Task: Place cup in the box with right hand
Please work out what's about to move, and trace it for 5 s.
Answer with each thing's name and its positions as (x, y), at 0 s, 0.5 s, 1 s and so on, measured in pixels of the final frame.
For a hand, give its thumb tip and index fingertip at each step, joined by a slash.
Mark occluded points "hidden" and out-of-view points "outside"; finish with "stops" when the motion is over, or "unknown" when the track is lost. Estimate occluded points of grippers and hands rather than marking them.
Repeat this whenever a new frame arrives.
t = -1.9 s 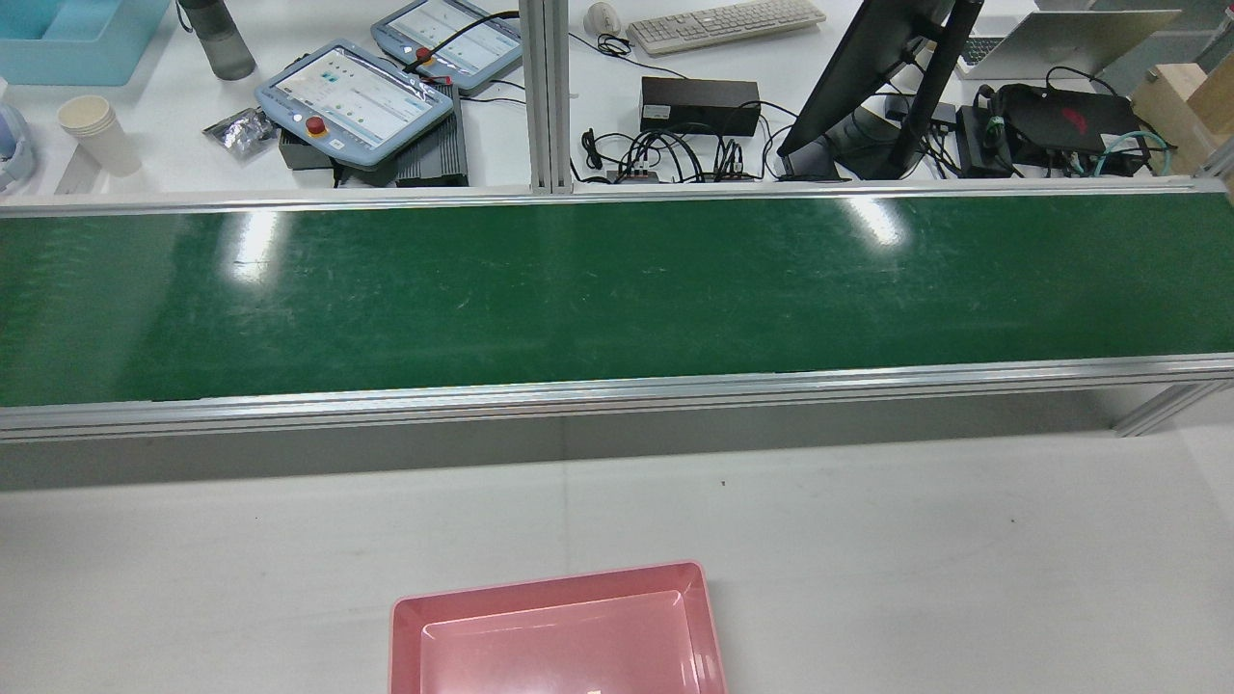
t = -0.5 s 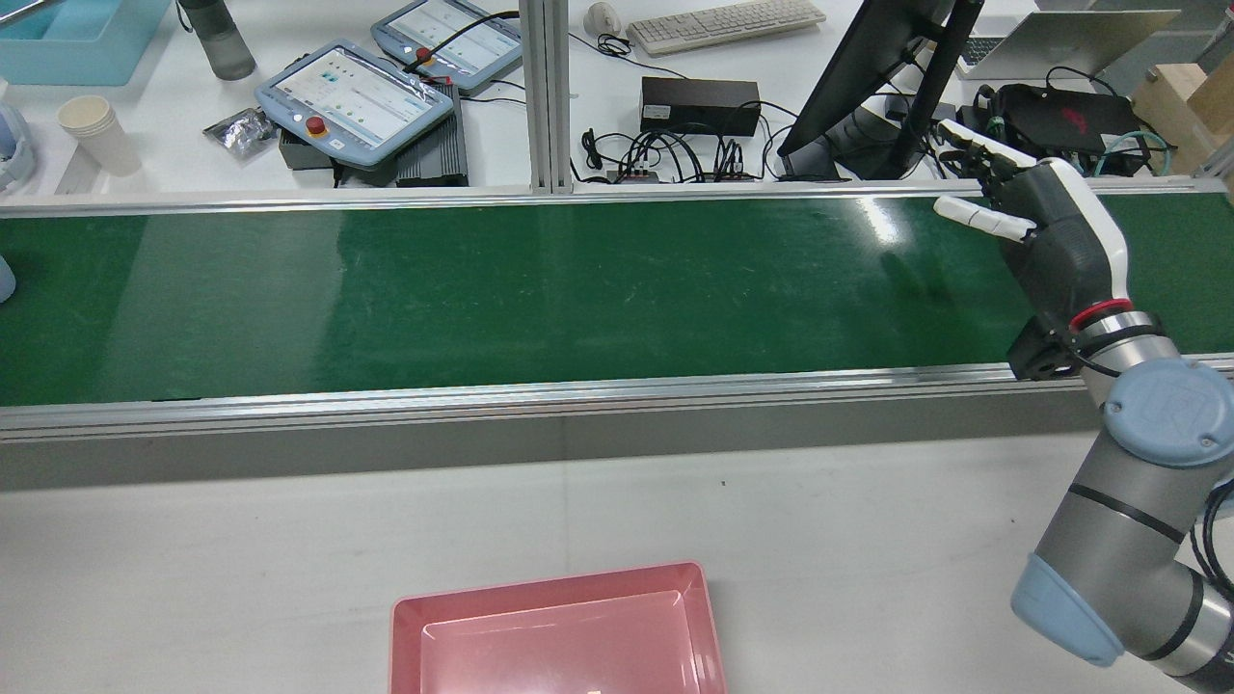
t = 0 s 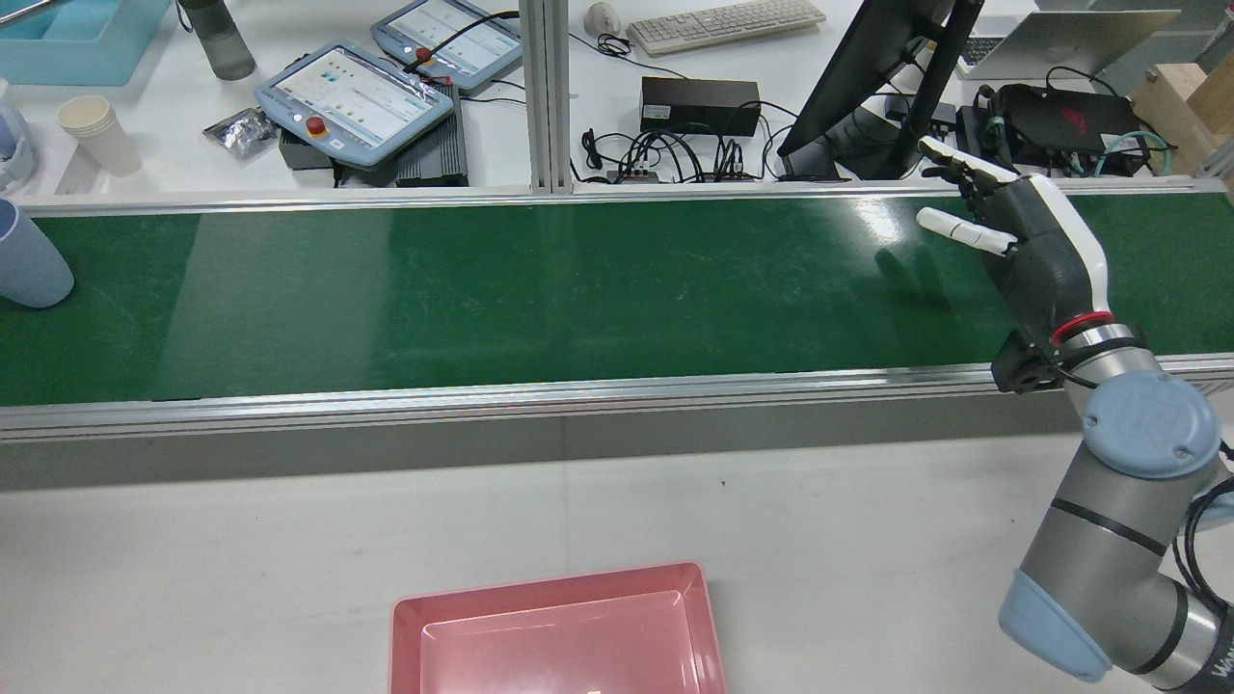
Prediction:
blue plastic cup: (19, 254) (70, 251) (132, 248) (198, 246) (266, 244) (336, 242) (402, 239) (468, 237) (533, 235) (595, 233) (658, 231)
right robot hand: (918, 216)/(922, 141) (928, 204)/(930, 131) (935, 199)/(939, 118) (931, 199)/(935, 118) (915, 189)/(917, 115) (874, 188)/(877, 118) (828, 215)/(838, 132) (795, 240)/(810, 149) (797, 252)/(810, 166) (799, 256)/(811, 174) (799, 258)/(811, 182)
human hand on the left: outside outside outside outside (621, 15)/(614, 29) (615, 17)/(607, 29) (612, 17)/(605, 29) (615, 13)/(608, 24) (653, 4)/(644, 14) (728, 5)/(724, 20) (775, 6)/(772, 23)

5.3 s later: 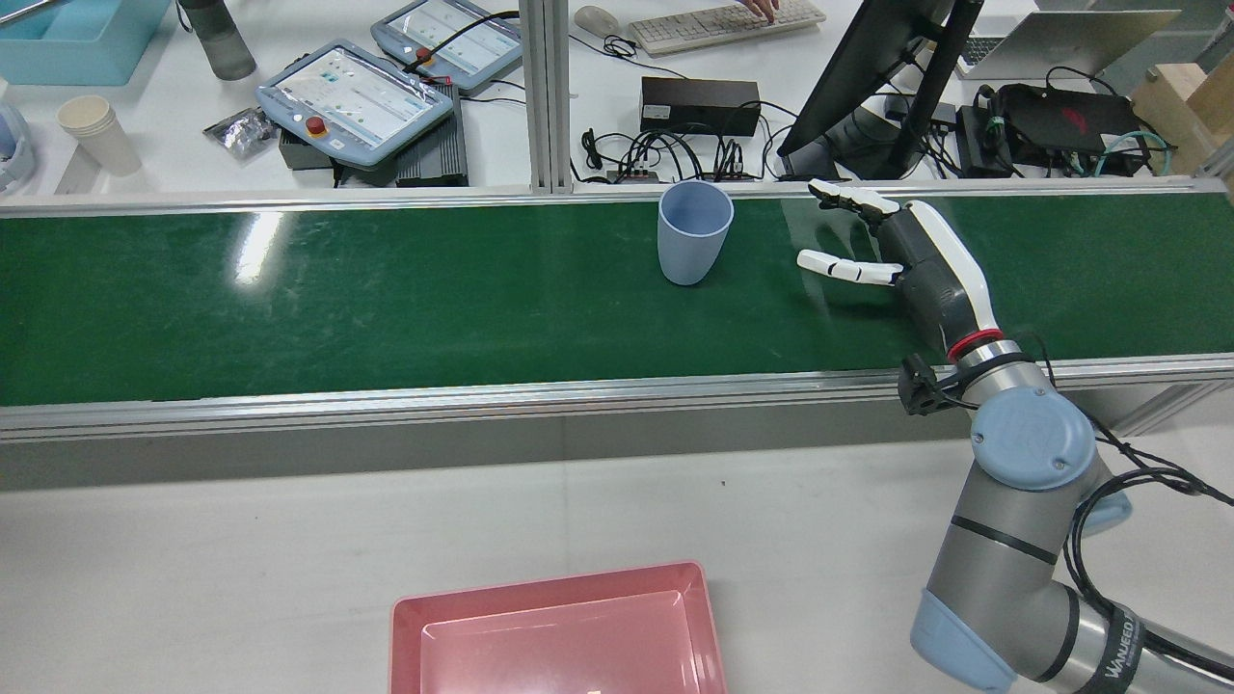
blue plastic cup: (694, 229) (750, 229) (804, 228) (854, 227) (888, 212) (869, 205) (794, 258) (713, 396) (632, 533) (556, 627) (531, 645)
right robot hand: (798, 258)/(810, 185) (798, 262)/(810, 191) (799, 259)/(813, 185) (812, 250)/(825, 183) (850, 232)/(848, 178) (835, 234)/(816, 177) (752, 285)/(727, 221) (690, 414)/(655, 324) (627, 542)/(584, 427) (643, 568)/(566, 432) (753, 460)/(671, 330)
human hand on the left: (777, 6)/(773, 23) (772, 6)/(768, 23) (692, 2)/(685, 12) (640, 0)/(632, 6) outside outside outside outside (611, 17)/(605, 31) (610, 19)/(604, 33) outside

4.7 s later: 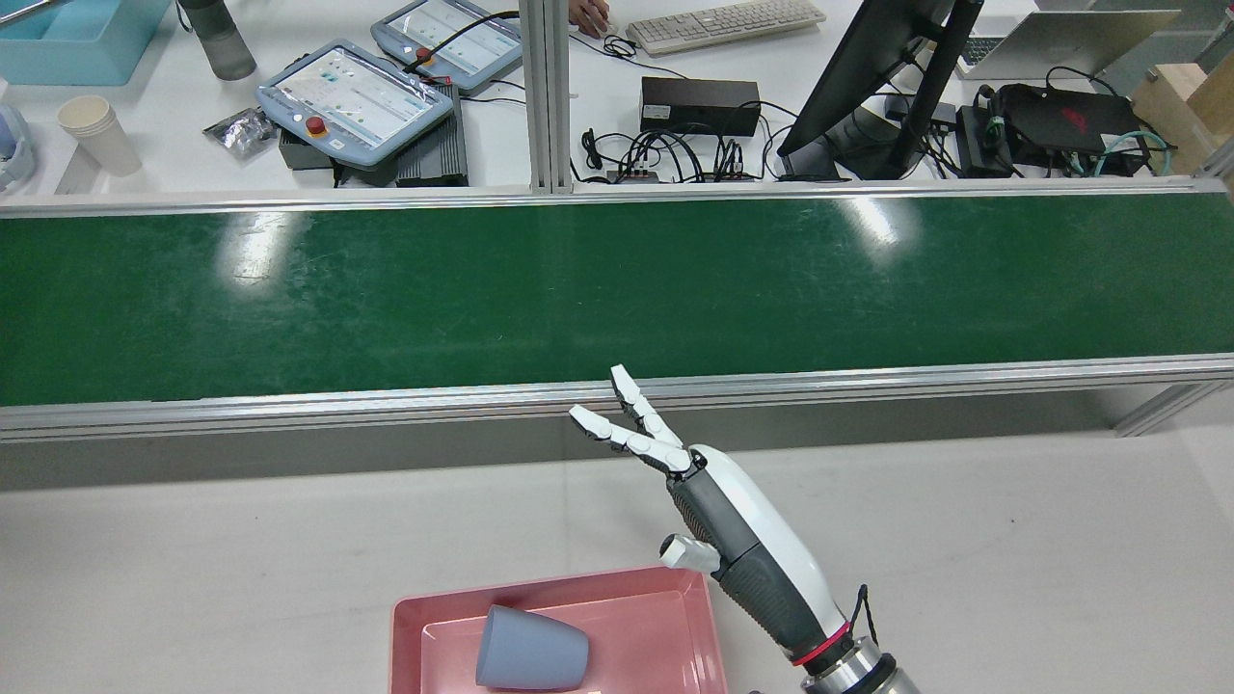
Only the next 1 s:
right robot hand: (667, 553)/(573, 411) (801, 407)/(727, 285) (984, 236)/(902, 163)

